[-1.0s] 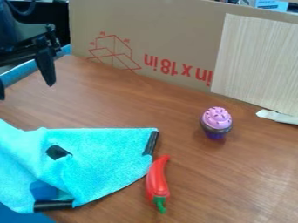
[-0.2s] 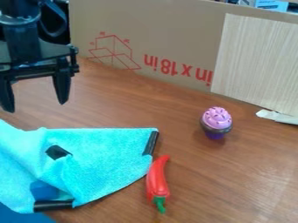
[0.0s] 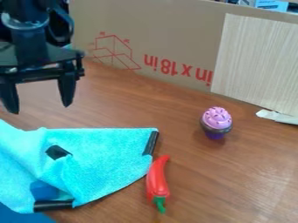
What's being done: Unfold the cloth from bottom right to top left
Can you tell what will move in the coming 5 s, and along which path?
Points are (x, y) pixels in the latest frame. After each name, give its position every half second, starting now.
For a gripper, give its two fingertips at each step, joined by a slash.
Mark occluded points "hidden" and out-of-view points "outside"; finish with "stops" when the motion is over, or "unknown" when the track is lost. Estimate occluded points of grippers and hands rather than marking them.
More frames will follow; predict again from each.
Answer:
turquoise cloth: (65, 164) (65, 164) (65, 164) (65, 164) (65, 164) (65, 163) (65, 162) (66, 151) (67, 141) (67, 134) (68, 134)
black robot gripper: (15, 114)/(67, 107) (30, 139)/(80, 134) (41, 153)/(88, 148) (41, 158)/(85, 154) (41, 164)/(81, 161) (48, 153)/(76, 151) (61, 132)/(72, 129) (86, 103)/(96, 101) (100, 83)/(109, 80) (97, 75)/(104, 72) (92, 75)/(98, 71)

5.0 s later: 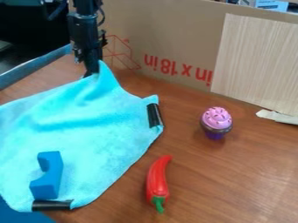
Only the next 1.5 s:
turquoise cloth: (68, 134) (71, 129) stops
blue arch block: (48, 176) (49, 174) (51, 169) (53, 166)
black robot gripper: (92, 75)/(98, 71) (87, 60)/(93, 56) (85, 65)/(93, 58) (84, 68)/(92, 60)

